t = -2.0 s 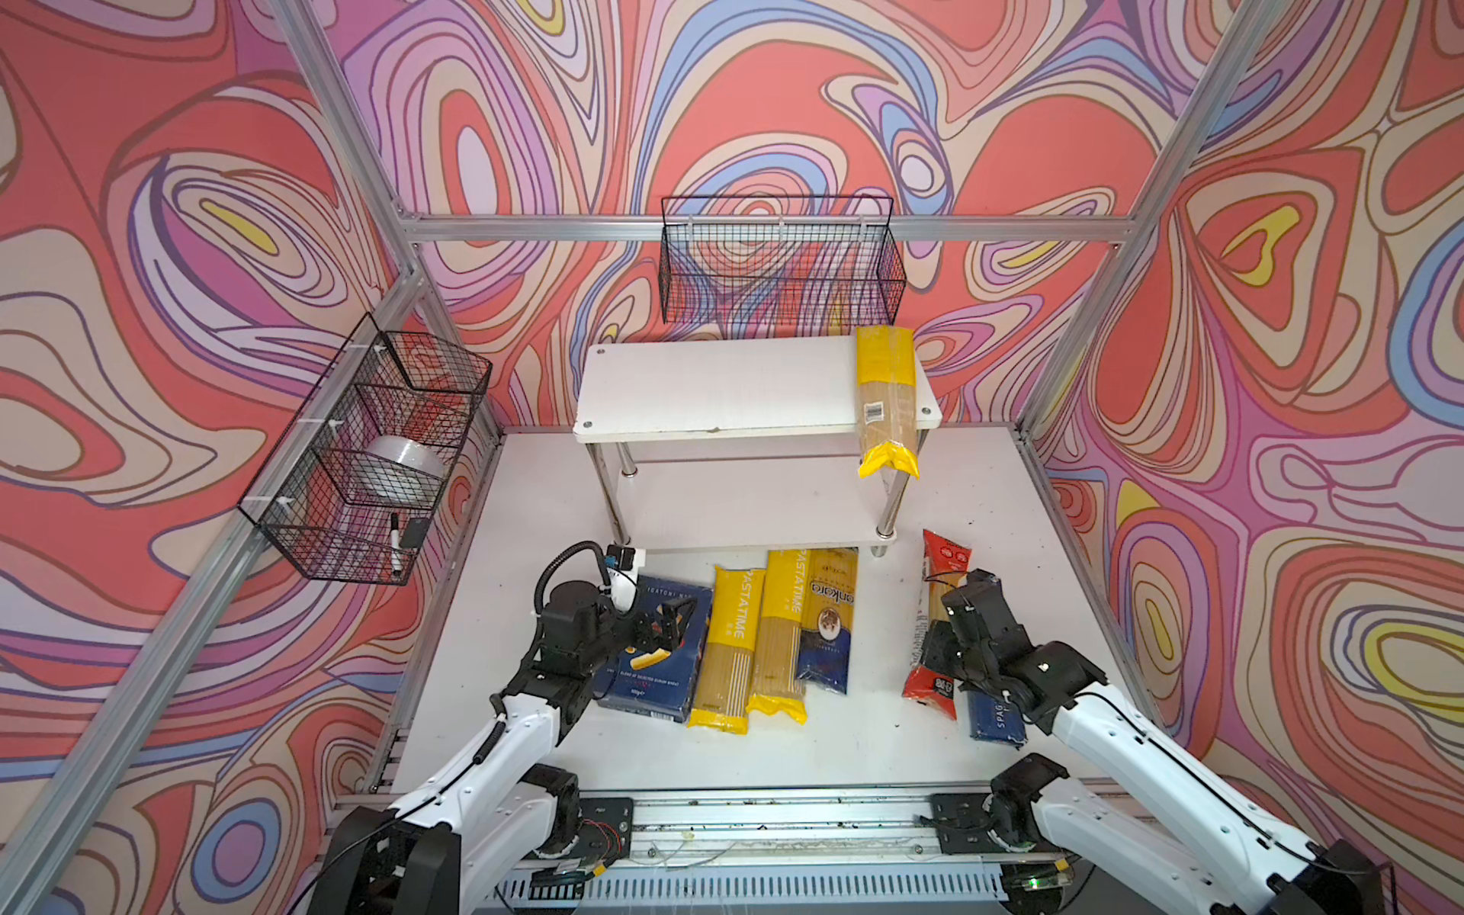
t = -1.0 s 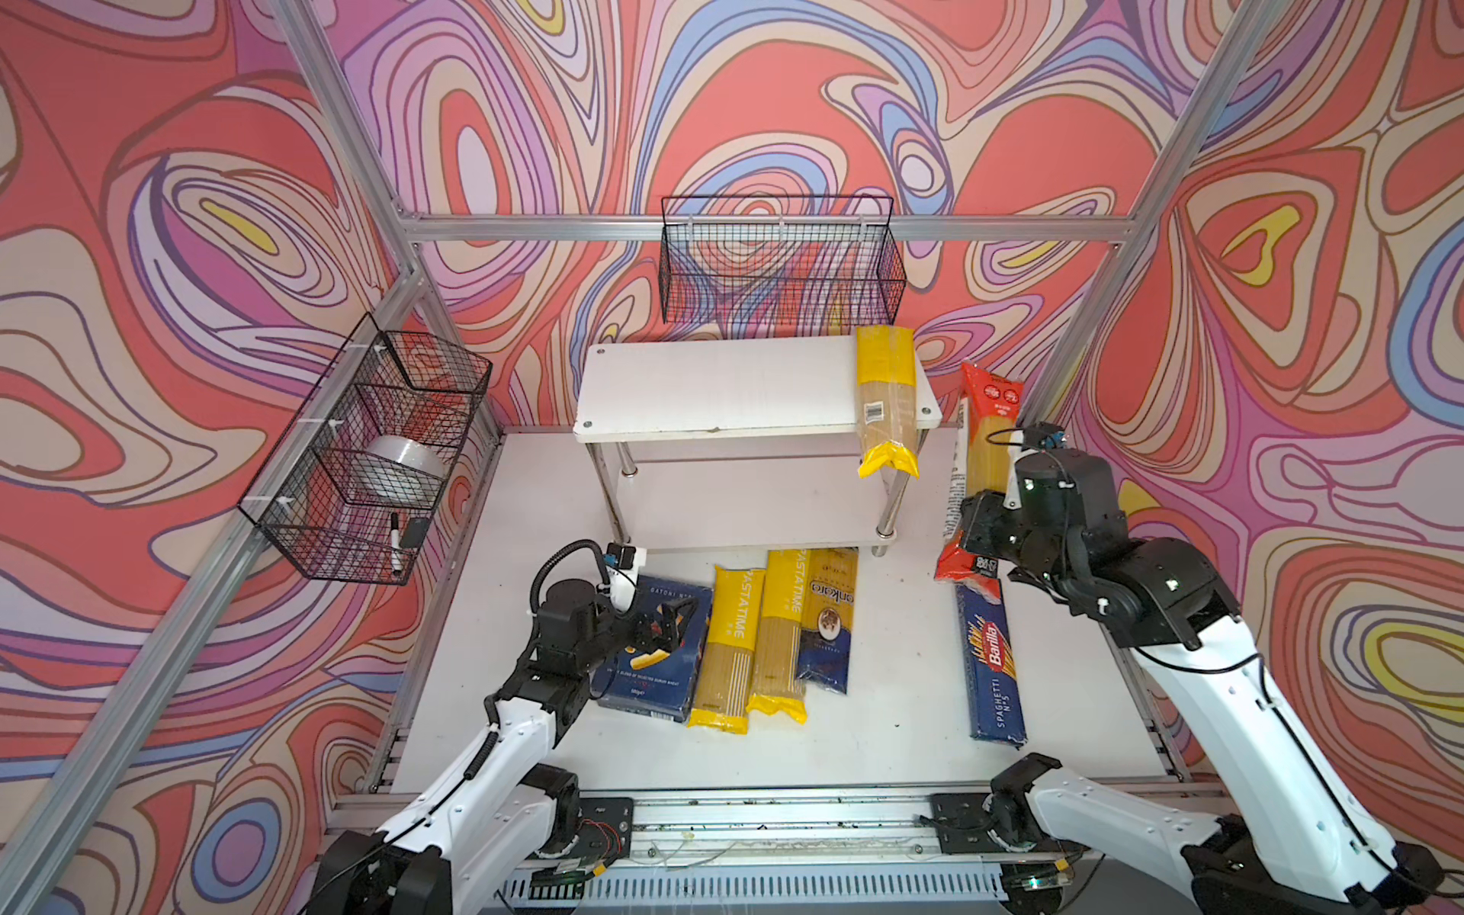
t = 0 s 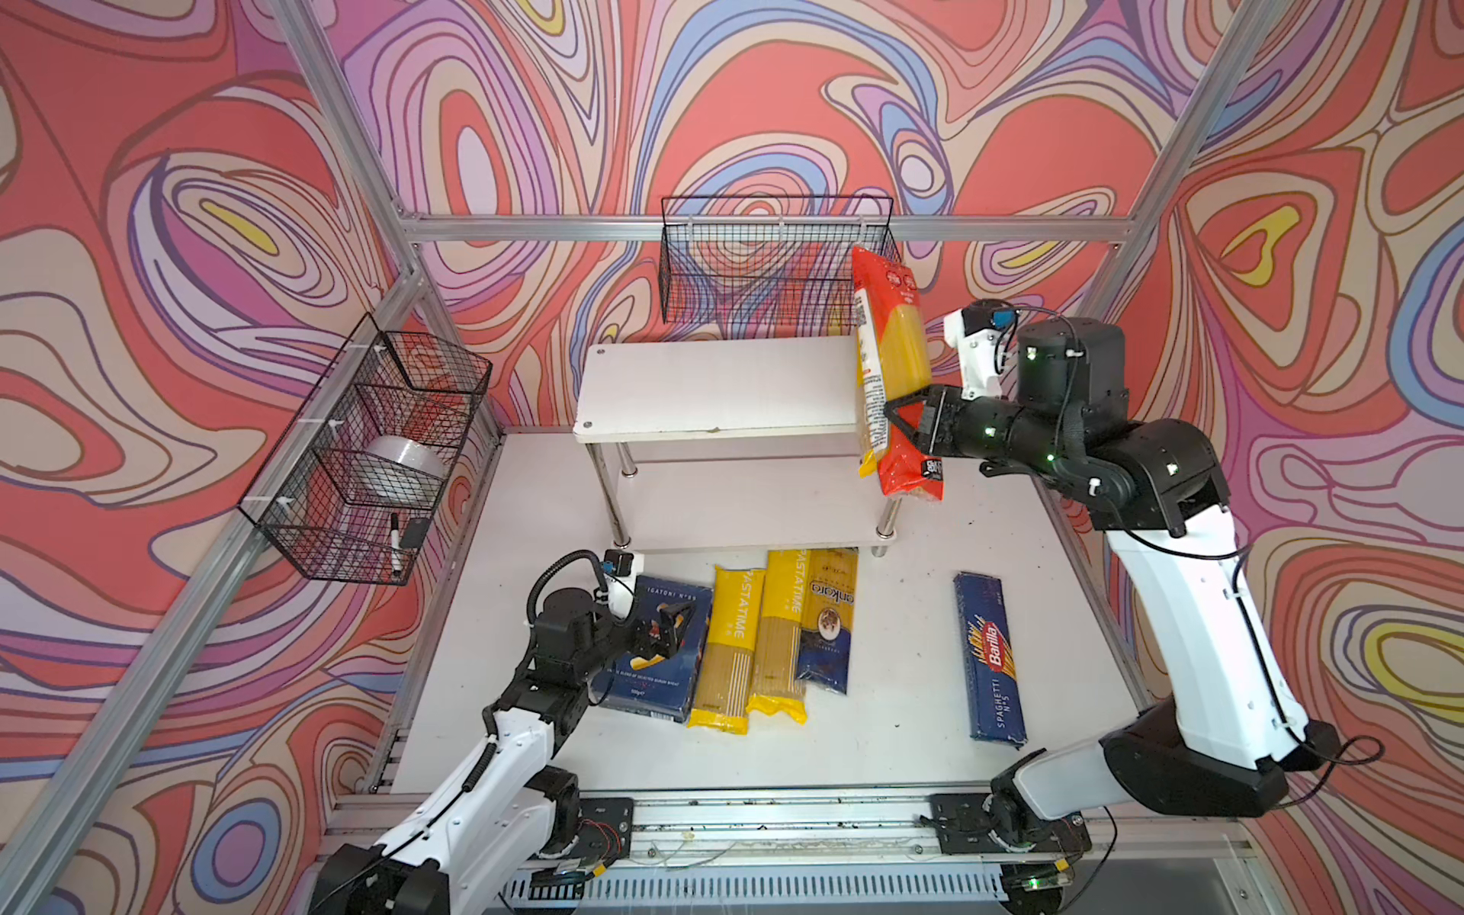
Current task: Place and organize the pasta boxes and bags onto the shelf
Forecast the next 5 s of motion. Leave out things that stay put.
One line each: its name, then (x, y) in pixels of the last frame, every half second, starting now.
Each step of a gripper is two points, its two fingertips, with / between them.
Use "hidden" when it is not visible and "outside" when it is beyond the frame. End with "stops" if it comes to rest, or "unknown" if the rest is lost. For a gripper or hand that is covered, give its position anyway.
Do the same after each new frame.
red spaghetti bag: (897, 373) (873, 361) (849, 350) (839, 351) (837, 359) (829, 382) (819, 400) stops
robot's right gripper: (888, 407)/(900, 408) (846, 385)/(857, 387) (834, 375)/(845, 377) (828, 382)/(838, 384) (827, 385)/(838, 388) (825, 381)/(842, 385) (825, 360)/(845, 366) (818, 379)/(838, 379) (824, 473)/(842, 467) (807, 485)/(825, 478) (797, 473)/(816, 466)

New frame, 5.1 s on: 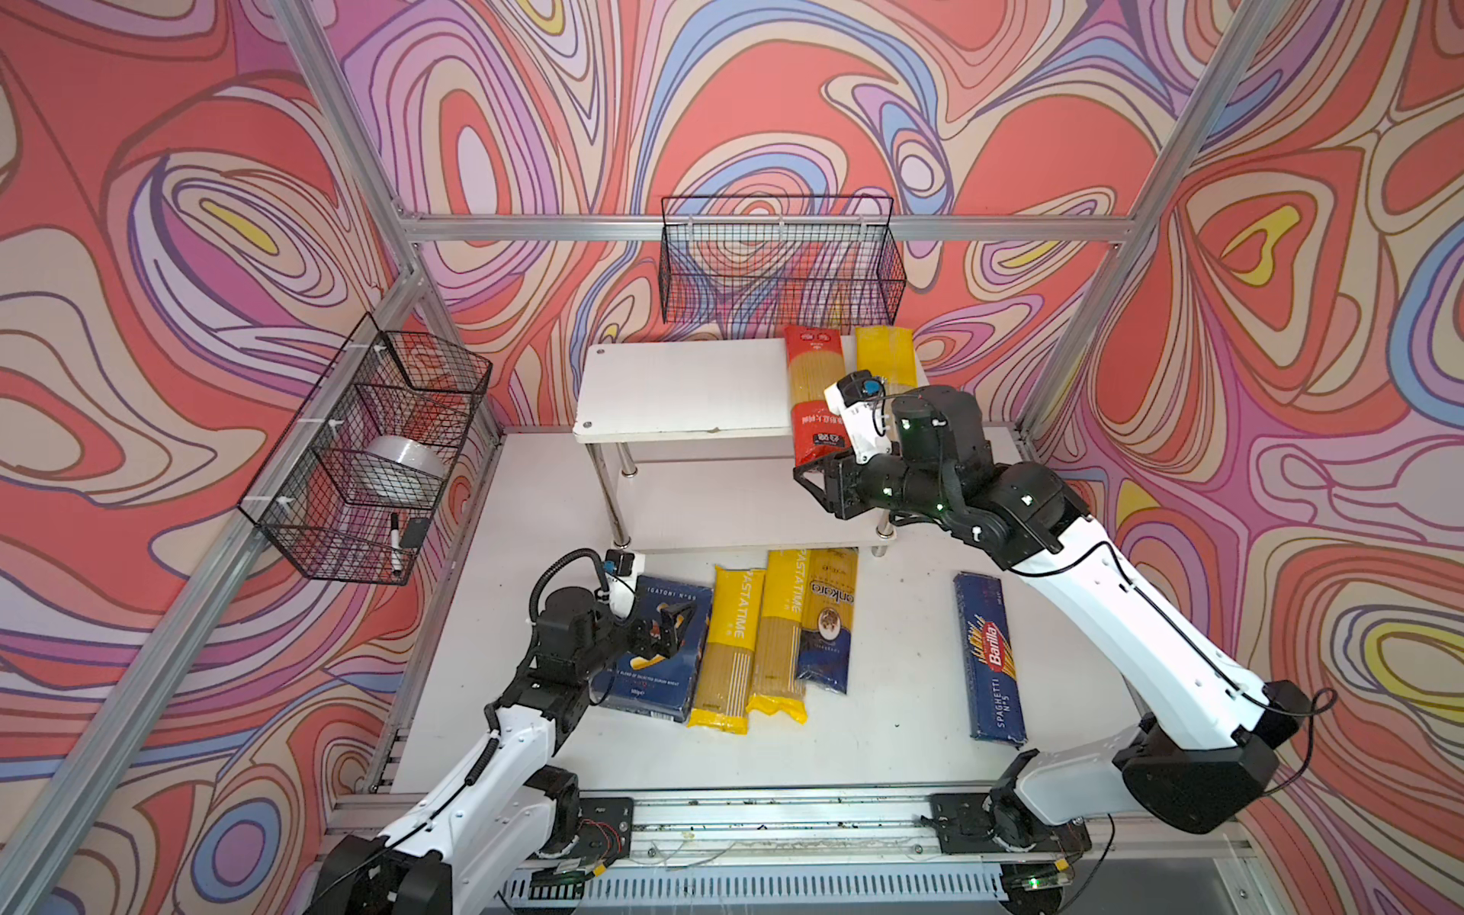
robot's right gripper: (795, 472)/(815, 465) (787, 463)/(806, 456) (784, 470)/(804, 462) (799, 487)/(817, 476) (833, 546)/(854, 537) (876, 606)/(905, 611) (882, 616)/(929, 628) (894, 611)/(952, 629) (961, 596)/(1011, 633) (972, 598)/(1015, 641) (972, 608)/(1015, 650)

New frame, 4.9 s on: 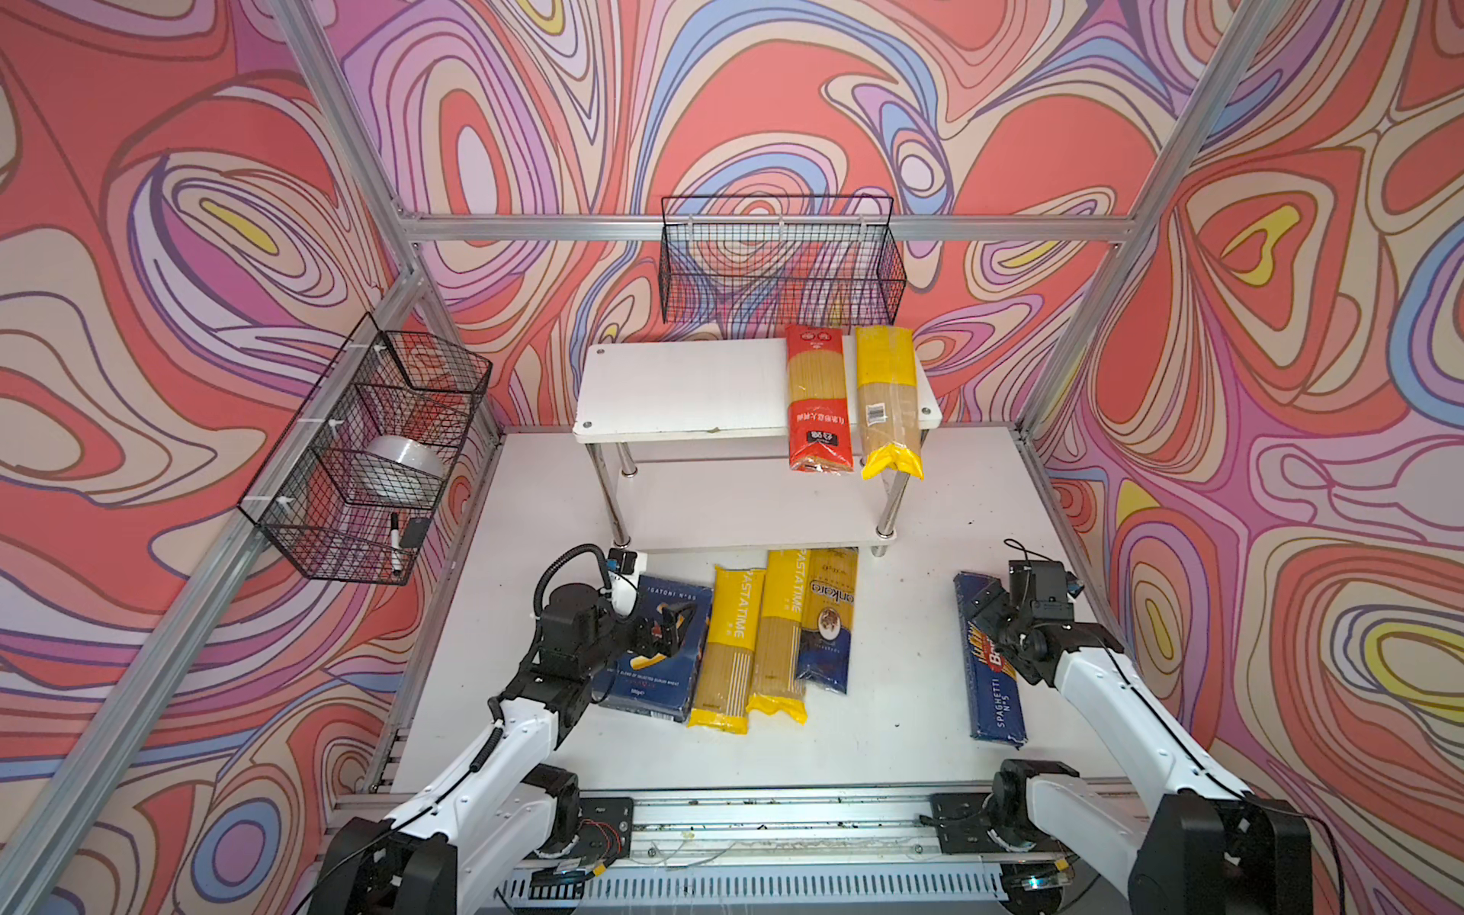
narrow blue Barilla spaghetti box: (988, 657) (977, 654) (938, 647) (938, 647) (938, 647) (938, 647) (938, 647) (936, 642) (938, 620) (952, 579) (961, 533)
robot's right gripper: (977, 606)/(1020, 650) (958, 611)/(997, 648) (891, 600)/(934, 625) (918, 612)/(969, 635) (918, 639)/(968, 662) (909, 649)/(959, 673) (914, 647)/(952, 666) (916, 648)/(942, 662) (927, 623)/(941, 629) (939, 584)/(954, 589) (948, 539)/(964, 544)

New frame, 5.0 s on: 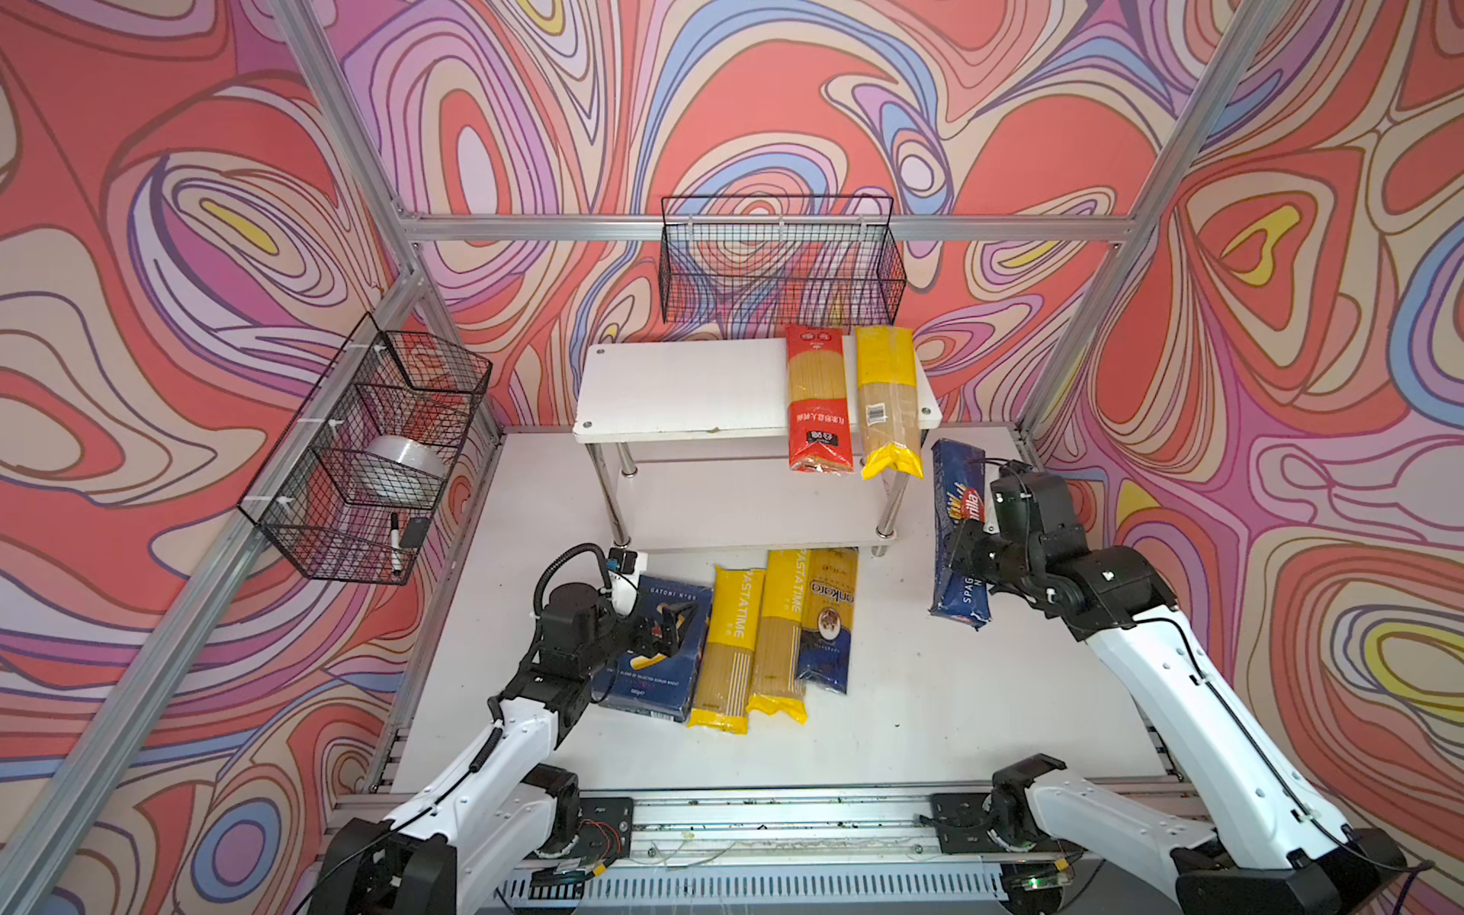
narrow blue Barilla spaghetti box: (961, 533) (977, 478) (956, 427) (889, 394) (815, 382) (772, 378) (747, 375) (757, 366) (758, 375) (753, 390) (753, 393)
robot's right gripper: (948, 539)/(964, 544) (964, 487)/(980, 491) (950, 431)/(966, 434) (874, 413)/(888, 415) (778, 403)/(792, 402) (742, 394)/(757, 393) (743, 387)/(758, 387) (750, 379)/(767, 379) (748, 375)/(774, 376) (745, 356)/(775, 357) (776, 393)/(801, 386)

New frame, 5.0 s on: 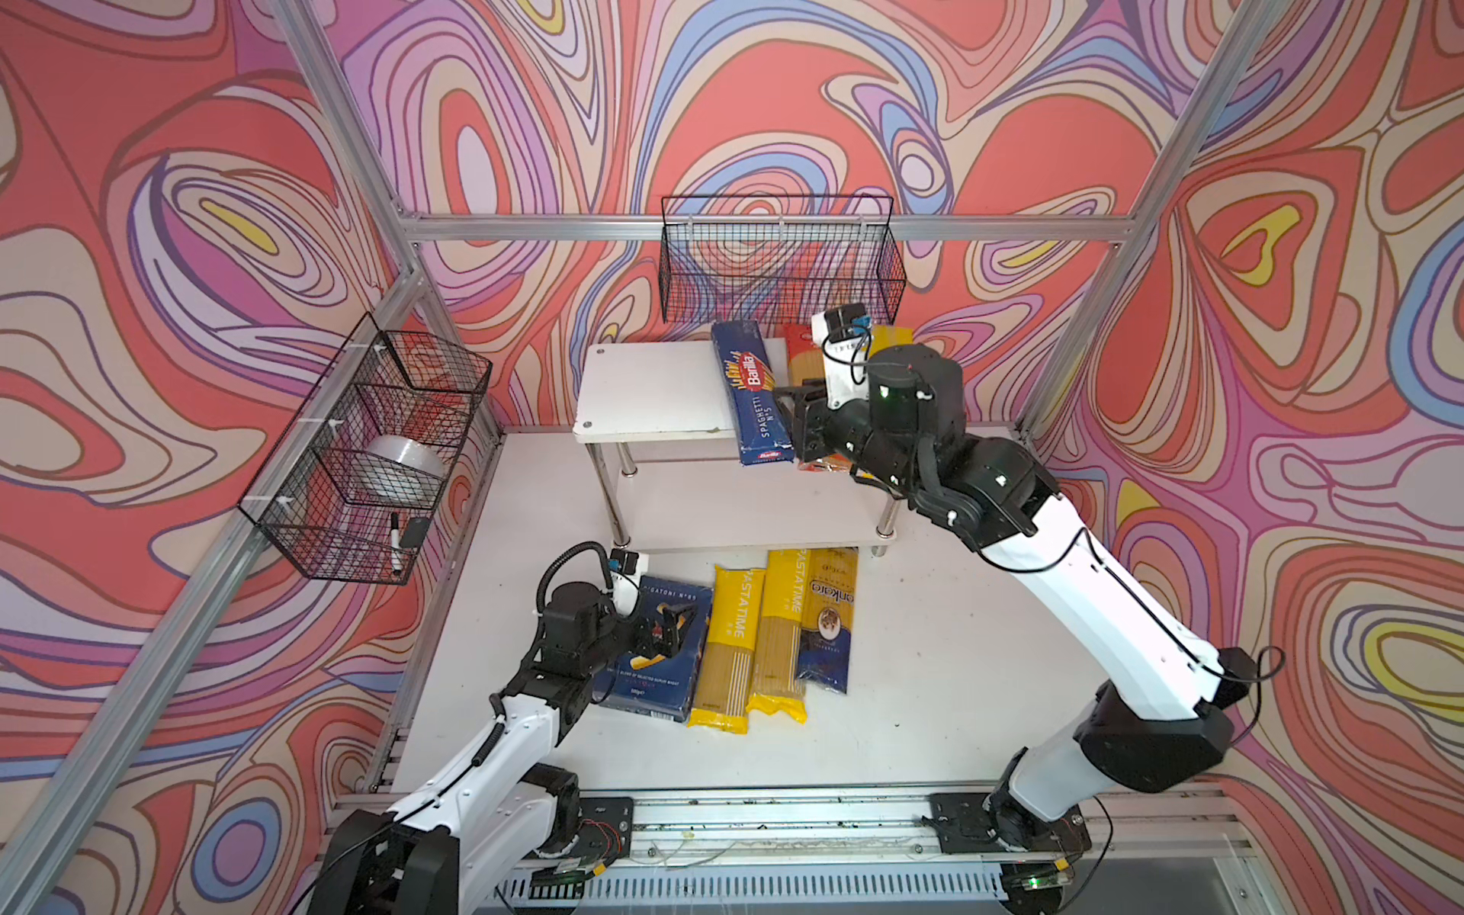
robot's left gripper: (651, 593)/(696, 609) (651, 593)/(696, 609) (651, 593)/(696, 609) (651, 593)/(696, 609) (651, 593)/(696, 609) (650, 592)/(695, 607) (620, 578)/(673, 591) (598, 594)/(655, 601) stops
robot's right gripper: (776, 393)/(801, 386) (794, 465)/(804, 461) (787, 468)/(790, 466) (765, 466)/(765, 466) (747, 469)/(747, 469) (721, 478)/(724, 476) (781, 544)/(787, 540) (813, 617)/(838, 609) (824, 642)/(860, 639) (818, 648)/(863, 649) (815, 627)/(866, 636)

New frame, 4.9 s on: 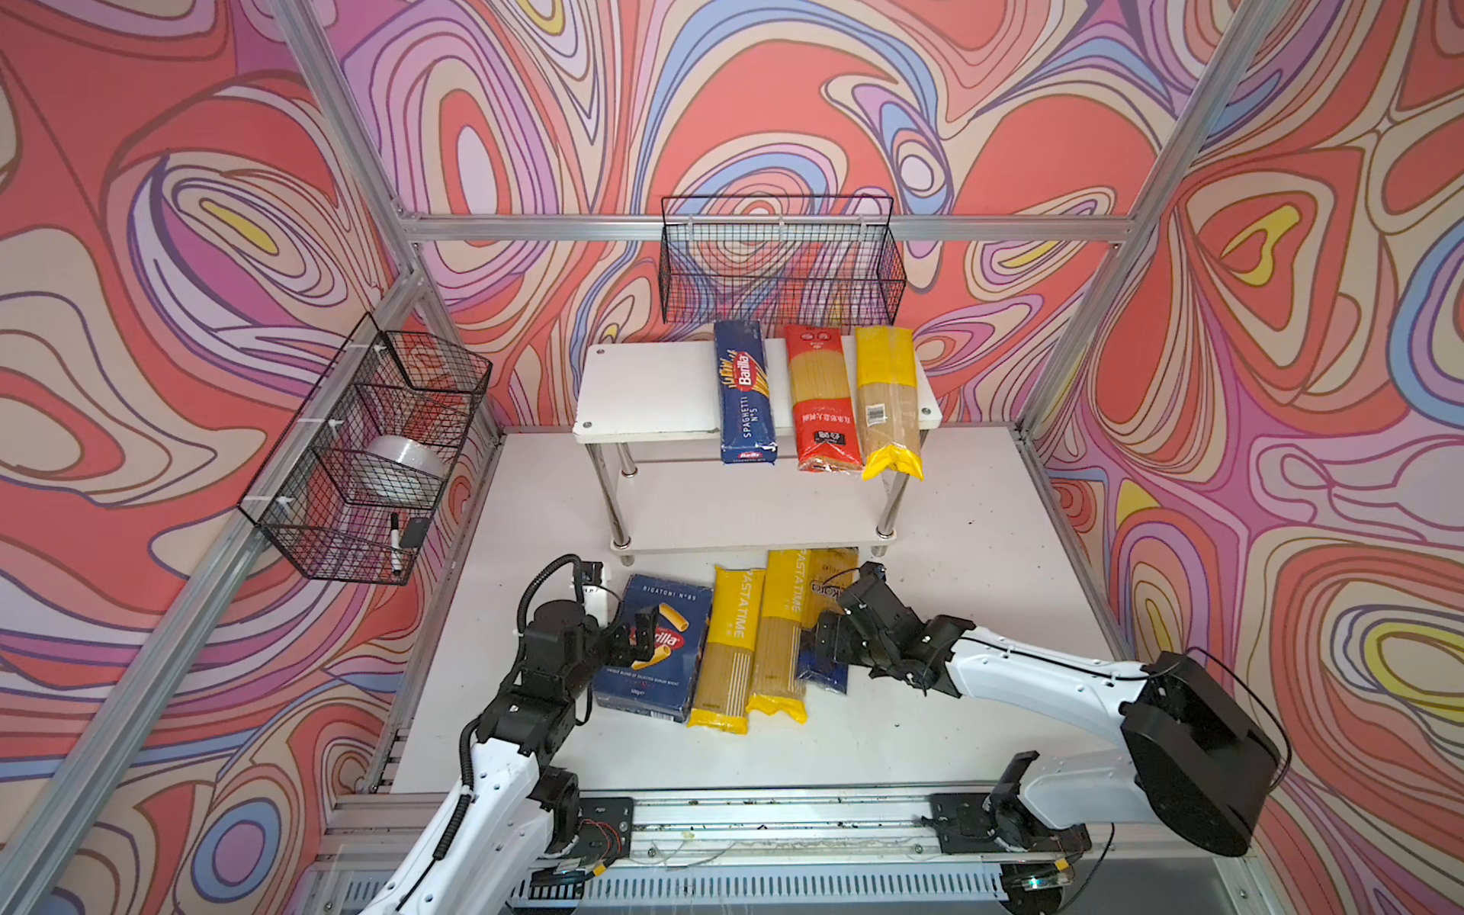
navy and yellow spaghetti bag: (828, 620) (828, 620) (828, 620) (843, 622) (848, 622) (849, 622) (849, 622) (850, 623) (851, 624) (853, 627) (858, 640)
robot's right gripper: (814, 633)/(865, 640) (815, 628)/(867, 635) (798, 632)/(847, 638) (830, 655)/(878, 660) (844, 652)/(899, 655) (834, 645)/(889, 641) (824, 633)/(876, 631) (827, 637)/(874, 635) (834, 640)/(870, 641) (841, 642)/(863, 644) (850, 658)/(865, 660)

